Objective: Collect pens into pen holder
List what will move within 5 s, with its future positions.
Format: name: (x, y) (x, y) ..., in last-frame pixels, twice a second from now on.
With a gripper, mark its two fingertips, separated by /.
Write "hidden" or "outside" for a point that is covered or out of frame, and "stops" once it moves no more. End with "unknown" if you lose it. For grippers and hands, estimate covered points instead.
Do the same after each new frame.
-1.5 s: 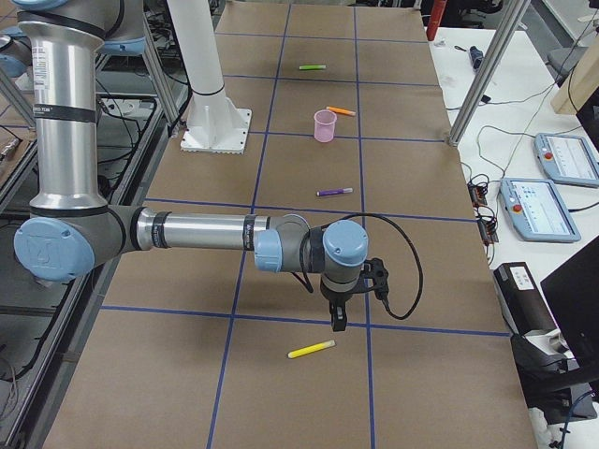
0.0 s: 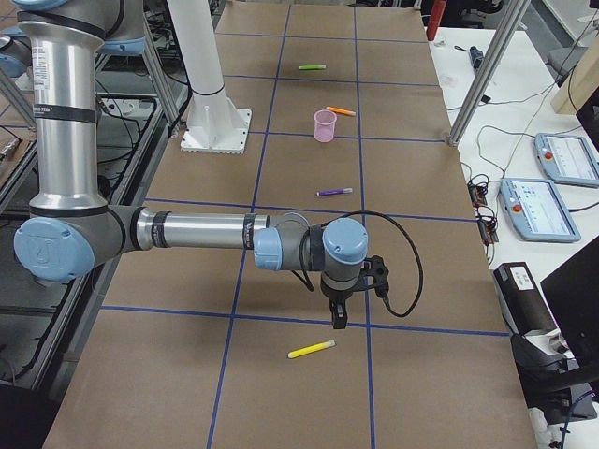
robot's left gripper: outside outside (342, 1)/(338, 11) (322, 36)/(323, 45) (313, 52)/(316, 62) (316, 60)/(318, 71) (317, 61)/(317, 72) (316, 62)/(317, 72) stops

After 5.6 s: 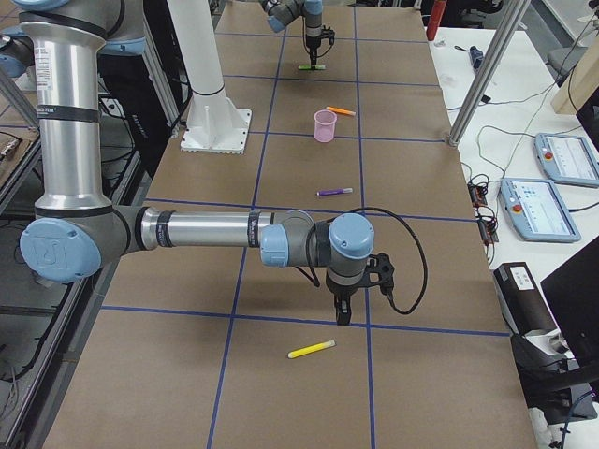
green pen: (312, 67) (327, 58) (342, 49) (354, 44) (358, 51) (362, 59) (362, 61) stops
robot's left gripper: (313, 70)/(313, 72) (318, 62)/(319, 64) (338, 48)/(338, 50) (359, 45)/(361, 45) (364, 53)/(366, 54) (365, 62)/(366, 63) (365, 64)/(366, 65) stops
robot's right gripper: (338, 284)/(341, 317) (340, 283)/(344, 316) (339, 281)/(343, 313) (337, 285)/(342, 317) (340, 318)/(348, 350) (332, 325)/(340, 354) (326, 327)/(333, 354) (322, 331)/(330, 354) (321, 334)/(328, 354) stops

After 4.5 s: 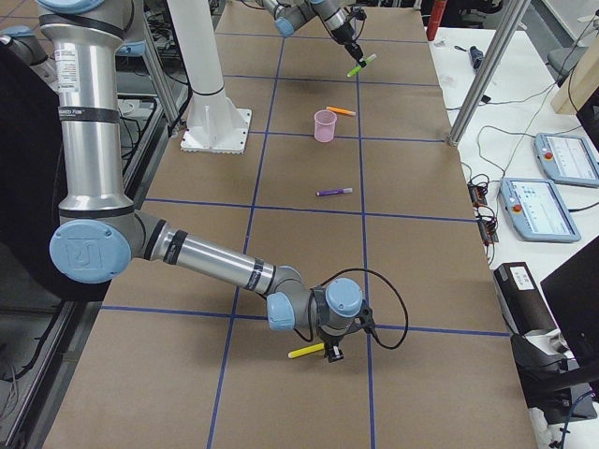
green pen: (361, 65) (361, 66) (361, 66) (360, 68) (358, 72) (355, 77) (352, 83) (347, 92) (343, 101) (340, 107) (333, 116)
yellow pen: (312, 349) (312, 349) (312, 349) (314, 347) (323, 340) (331, 333) (338, 328) (341, 325) (343, 323) (346, 320) (347, 319)
robot's left gripper: (364, 67)/(365, 68) (363, 67)/(365, 68) (363, 68)/(365, 68) (363, 68)/(364, 69) (361, 71)/(363, 72) (362, 76)/(363, 76) (354, 83)/(354, 83) (343, 96)/(343, 98) (343, 107)/(343, 109) stops
robot's right gripper: (321, 335)/(328, 355) (319, 336)/(326, 355) (319, 336)/(325, 354) (319, 341)/(322, 352) (322, 341)/(323, 347) (336, 330)/(338, 335) (347, 321)/(349, 326) (352, 316)/(355, 321) stops

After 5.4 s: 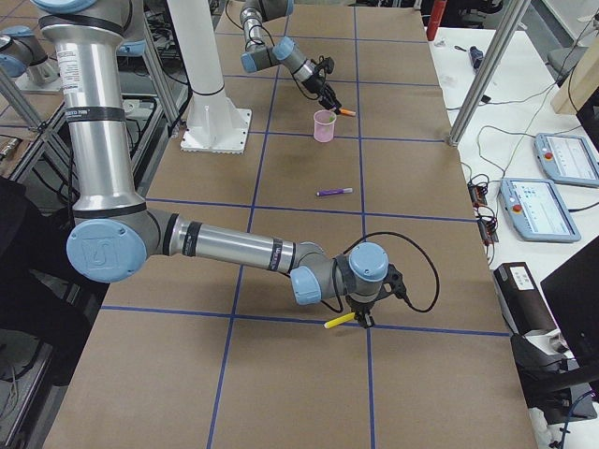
yellow pen: (347, 317) (355, 276) (364, 235) (371, 194) (363, 168) (355, 141) (350, 131) (346, 125) (343, 120) (342, 117) (340, 114)
robot's left gripper: (340, 108)/(339, 114) (341, 97)/(338, 106) (357, 83)/(356, 92) (360, 85)/(360, 95) (356, 93)/(356, 104) (355, 98)/(353, 109) (351, 104)/(349, 114) (350, 107)/(347, 116) (348, 109)/(346, 117) stops
robot's right gripper: (356, 311)/(358, 316) (366, 288)/(368, 294) (380, 246)/(381, 252) (381, 192)/(382, 197) (373, 150)/(375, 154) (363, 133)/(365, 137) (356, 123)/(358, 127) (353, 118)/(355, 122) (348, 112)/(350, 116) (345, 108)/(347, 112) (345, 107)/(347, 111)

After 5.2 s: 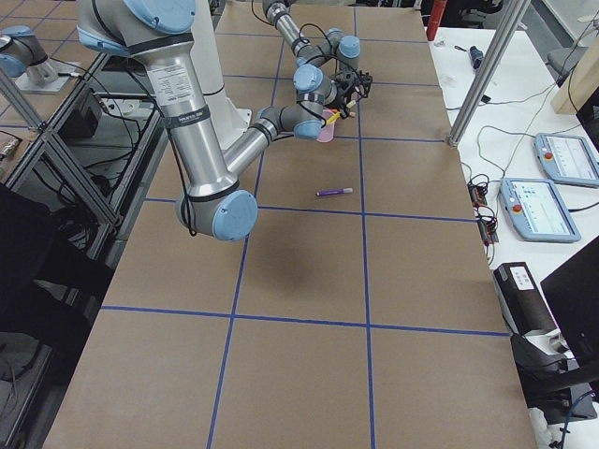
yellow pen: (340, 113) (340, 109) (339, 103) (337, 98) (333, 106) (330, 114) (328, 119) (326, 121) stops
orange pen: (341, 110) (344, 107) (351, 98) (362, 82) (364, 79) (366, 76) (368, 72) (370, 67) (371, 62) (361, 71) (355, 77)
robot's left gripper: (347, 114)/(346, 118) (348, 113)/(347, 115) (362, 94)/(362, 96) (369, 82)/(370, 84) (372, 78)/(373, 79) (373, 78)/(373, 79) (373, 77)/(373, 79) (373, 75)/(373, 76) (379, 64)/(379, 65) (368, 71)/(367, 72) (358, 79)/(358, 80)
robot's right gripper: (345, 107)/(348, 111) (346, 104)/(348, 108) (344, 94)/(346, 97) (341, 91)/(343, 94) (338, 96)/(340, 99) (336, 101)/(338, 104) (333, 95)/(340, 108) (336, 95)/(343, 113) (341, 113)/(344, 131) (350, 129)/(350, 146) (354, 147)/(351, 165)

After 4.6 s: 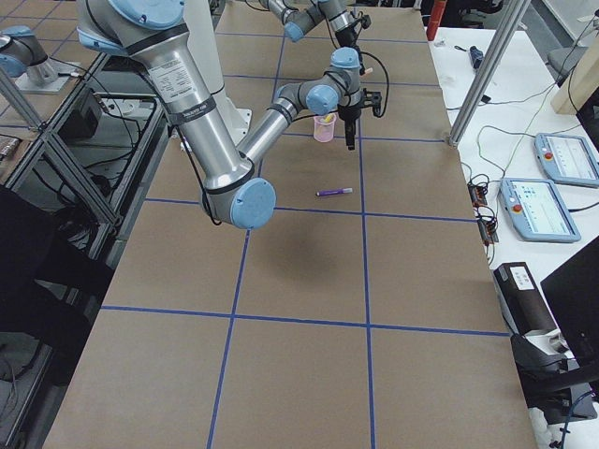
orange pen: (358, 74) (354, 78) (350, 82) (346, 87) (344, 92) stops
robot's left gripper: (364, 74)/(364, 76) (358, 79)/(357, 80) (355, 82)/(355, 83) (355, 85)/(354, 86) (351, 92)/(350, 93) stops
robot's right gripper: (352, 132)/(351, 150) (353, 152)/(351, 169) (349, 166)/(351, 184) (345, 176)/(349, 192) (342, 179)/(347, 196) (340, 183)/(344, 197) (339, 187)/(342, 198) (339, 188)/(341, 197) (338, 189)/(340, 197) (339, 190)/(340, 194) (347, 183)/(348, 187)

